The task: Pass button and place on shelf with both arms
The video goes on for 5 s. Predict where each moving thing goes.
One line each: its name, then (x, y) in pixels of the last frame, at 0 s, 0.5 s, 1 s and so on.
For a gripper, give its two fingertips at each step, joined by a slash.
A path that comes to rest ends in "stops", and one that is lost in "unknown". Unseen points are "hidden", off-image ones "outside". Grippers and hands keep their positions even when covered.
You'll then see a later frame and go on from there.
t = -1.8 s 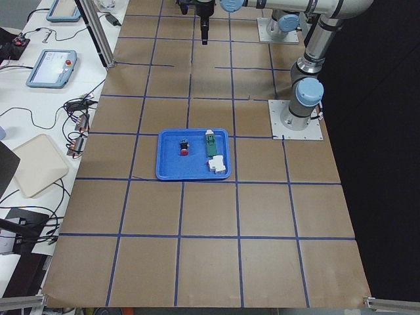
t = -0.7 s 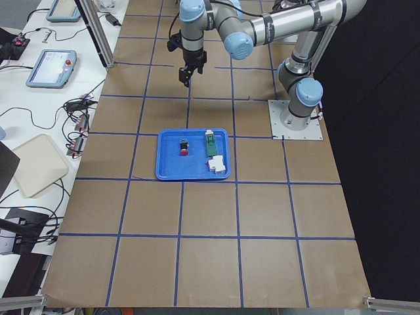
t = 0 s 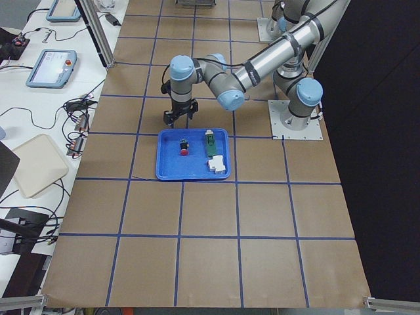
red and black push button: (184, 147) (184, 147) (184, 147) (184, 147) (184, 147) (185, 146) (182, 119) (180, 96) hidden hidden hidden
robot's left gripper: (173, 128)/(190, 121) (170, 142)/(187, 136) (175, 153)/(192, 146) (182, 156)/(195, 150) (182, 156)/(194, 151) (184, 155)/(191, 152) (178, 137)/(185, 135) (179, 96)/(187, 95) (190, 56)/(197, 55) (196, 19)/(203, 18) outside

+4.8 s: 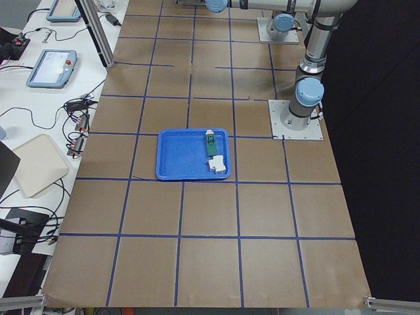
robot's left gripper: (202, 4)/(209, 3) outside outside outside stops

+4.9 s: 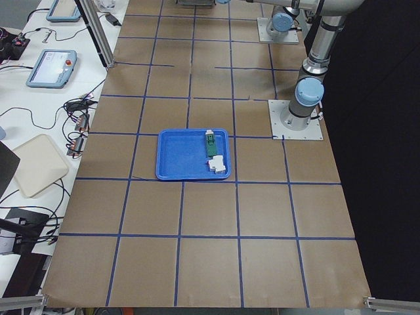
robot's left gripper: outside outside outside outside (193, 8)/(211, 7) (182, 31)/(199, 26) (183, 43)/(194, 33) (193, 44)/(196, 31) (197, 43)/(199, 30) stops

